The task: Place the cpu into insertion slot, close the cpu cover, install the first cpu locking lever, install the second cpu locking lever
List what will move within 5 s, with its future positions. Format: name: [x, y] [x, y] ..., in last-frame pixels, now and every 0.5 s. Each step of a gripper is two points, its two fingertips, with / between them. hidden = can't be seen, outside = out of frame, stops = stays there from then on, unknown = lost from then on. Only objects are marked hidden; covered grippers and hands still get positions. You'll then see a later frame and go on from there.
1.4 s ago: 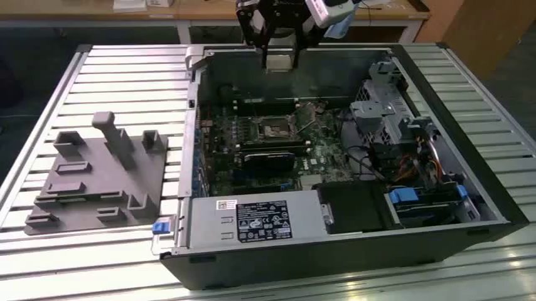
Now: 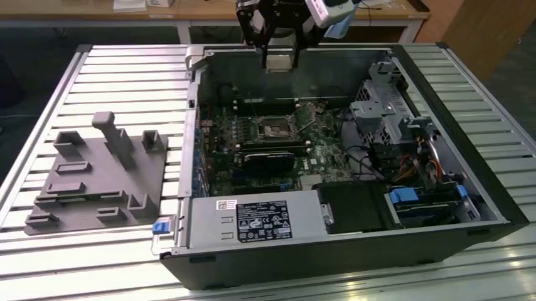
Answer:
silver square CPU: [279, 63] [279, 67] [279, 71] [279, 76] [279, 80] [280, 83] [281, 87] stops
gripper: [291, 75]/[267, 74] [291, 78]/[267, 78] [290, 82]/[266, 82] [290, 86]/[266, 86] [290, 89]/[267, 89] [291, 92]/[269, 92] [292, 95]/[269, 95] [292, 97]/[269, 97] stops

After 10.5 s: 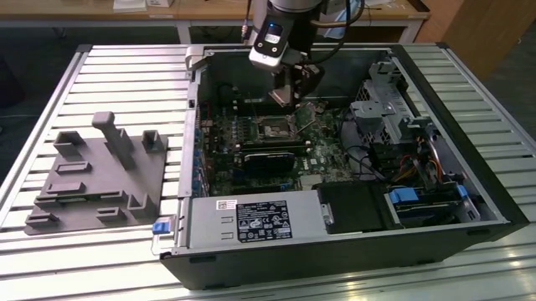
silver square CPU: [284, 96] [284, 97] [284, 99] [284, 100] [284, 102] [284, 104] [284, 105] [283, 107] [283, 110] [283, 113] [282, 116]
gripper: [294, 110]/[281, 96] [293, 112]/[282, 97] [293, 114]/[283, 99] [292, 116]/[284, 100] [291, 118]/[284, 102] [290, 119]/[285, 103] [290, 120]/[285, 104] [289, 122]/[285, 106] [289, 124]/[284, 109] [288, 127]/[284, 111] [287, 130]/[283, 114]

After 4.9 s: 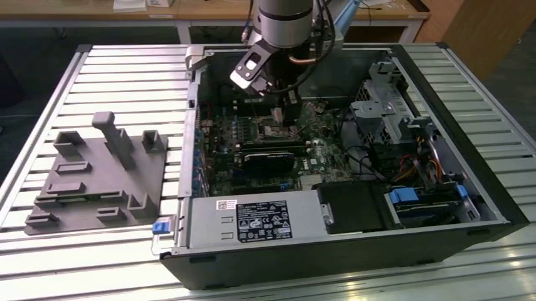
silver square CPU: [282, 115] [282, 118] [282, 122] [282, 124] [282, 125] [282, 125] [281, 125] stops
gripper: [288, 129]/[283, 113] [287, 132]/[283, 116] [287, 134]/[282, 119] [286, 136]/[282, 121] [286, 137]/[282, 122] [285, 137]/[281, 122] [283, 137]/[280, 122] [282, 137]/[278, 122] stops

